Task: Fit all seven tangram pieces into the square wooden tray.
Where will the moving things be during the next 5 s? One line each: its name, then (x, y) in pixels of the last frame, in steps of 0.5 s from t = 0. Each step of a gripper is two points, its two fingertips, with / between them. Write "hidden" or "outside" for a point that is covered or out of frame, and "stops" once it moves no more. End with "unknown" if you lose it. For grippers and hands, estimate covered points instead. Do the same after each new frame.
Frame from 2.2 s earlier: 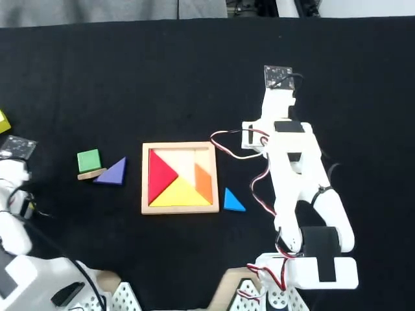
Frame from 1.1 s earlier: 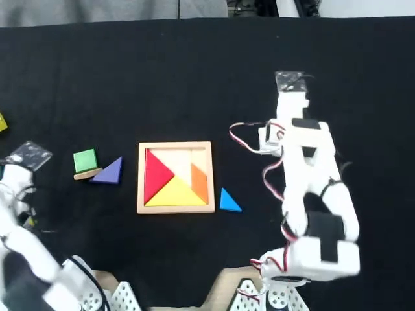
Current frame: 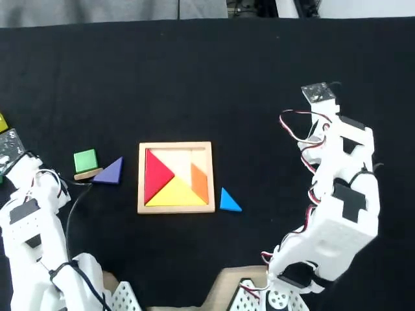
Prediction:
left gripper: (57, 188)/(51, 192) (57, 188)/(51, 192) (57, 188)/(51, 192) (57, 188)/(51, 192) (63, 187)/(55, 191) (65, 187)/(58, 191) (66, 187)/(58, 192) (66, 188)/(59, 192) stops
right gripper: (316, 156)/(323, 155) (333, 155)/(340, 153) (349, 163)/(356, 162) (366, 174)/(372, 173) (316, 159)/(322, 157) (300, 155)/(306, 153) (308, 158)/(314, 156) (323, 158)/(330, 156) (338, 157)/(345, 156) (279, 151)/(286, 149) (259, 154)/(265, 152)

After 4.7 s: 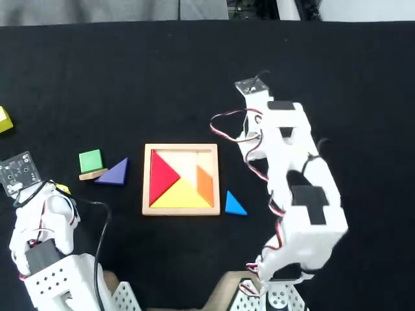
purple triangle: (115, 174) (115, 174) (115, 174) (115, 174) (115, 174) (115, 174) (115, 174) (115, 174) (115, 174) hidden (117, 166)
left gripper: (68, 190)/(60, 194) (69, 191)/(61, 195) (69, 191)/(61, 195) (69, 191)/(61, 195) (69, 191)/(61, 195) (69, 191)/(61, 195) (68, 191)/(60, 195) (66, 192)/(59, 196) (45, 206)/(39, 212) (34, 217)/(30, 223) (32, 220)/(28, 227)
right gripper: (259, 155)/(266, 153) (258, 153)/(265, 151) (268, 154)/(274, 152) (281, 156)/(287, 154) (297, 152)/(303, 151) (314, 147)/(320, 145) (305, 141)/(311, 139) (256, 136)/(263, 132) (168, 161)/(174, 151) (126, 175)/(133, 162) (113, 175)/(127, 160)

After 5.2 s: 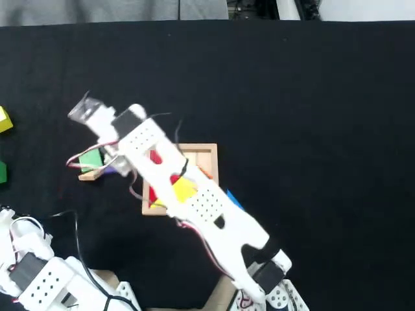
purple triangle: (117, 166) (121, 162) hidden hidden hidden (136, 167) hidden hidden hidden hidden hidden
right gripper: (112, 172)/(129, 157) (120, 167)/(137, 152) (116, 170)/(135, 156) (119, 174)/(138, 161) (126, 174)/(144, 159) (127, 172)/(144, 157) (126, 174)/(144, 159) (126, 176)/(144, 161) (126, 175)/(143, 161) (127, 174)/(143, 161) (131, 172)/(143, 161)

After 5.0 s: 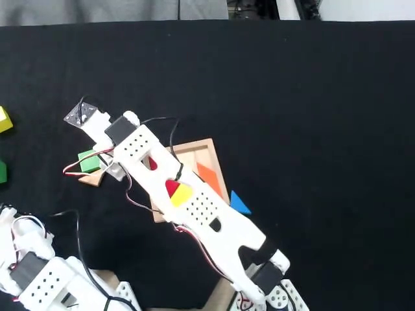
purple triangle: hidden hidden hidden hidden (199, 148) (207, 161) (206, 161) (205, 160) (205, 158) (204, 158) (202, 156)
left gripper: (34, 220)/(30, 226) (34, 220)/(30, 226) (34, 220)/(30, 226) (34, 220)/(30, 226) (36, 220)/(32, 226) (42, 220)/(37, 225) (46, 218)/(40, 223) stops
right gripper: (131, 172)/(143, 161) (133, 170)/(144, 160) (155, 161)/(166, 151) (177, 152)/(188, 142) (193, 152)/(204, 142) (201, 165)/(212, 155) (200, 165)/(211, 155) (199, 164)/(210, 154) (198, 162)/(209, 152) (197, 162)/(209, 152) (195, 159)/(209, 149)

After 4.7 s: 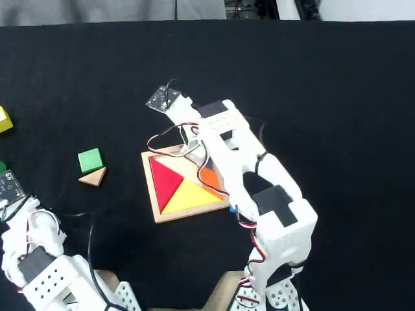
left gripper: (47, 217)/(41, 222) (47, 217)/(41, 222) (47, 217)/(41, 222) (47, 217)/(41, 222) (48, 217)/(42, 222) (48, 217)/(42, 222) (49, 217)/(43, 222) (55, 204)/(46, 209) (63, 189)/(51, 192) (71, 173)/(56, 176) (85, 175)/(67, 169)
right gripper: (197, 162)/(209, 152) (193, 157)/(208, 146) (185, 147)/(198, 137) (185, 154)/(195, 144) (188, 158)/(198, 149) (193, 161)/(202, 153) (197, 164)/(205, 157) (202, 163)/(210, 157) (207, 161)/(214, 155) (211, 159)/(218, 154) (226, 153)/(233, 149)

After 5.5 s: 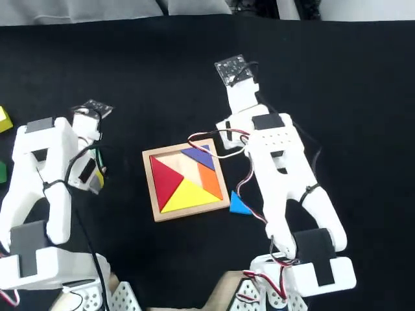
green square: (91, 161) (91, 161) (91, 161) (91, 161) (91, 161) (91, 161) (91, 161) (93, 158) (95, 157) (98, 155) (99, 154)
left gripper: (101, 183)/(85, 166) (103, 187)/(86, 165) (105, 191)/(87, 164) (104, 188)/(89, 159) (102, 183)/(91, 154) (101, 184)/(93, 151) (101, 195)/(93, 154) (101, 191)/(94, 152) (101, 189)/(95, 153) stops
right gripper: (244, 146)/(252, 143) (244, 146)/(252, 143) (244, 146)/(252, 143) (245, 146)/(252, 144) (246, 147)/(254, 144) (249, 146)/(256, 144) (254, 144)/(261, 143) stops

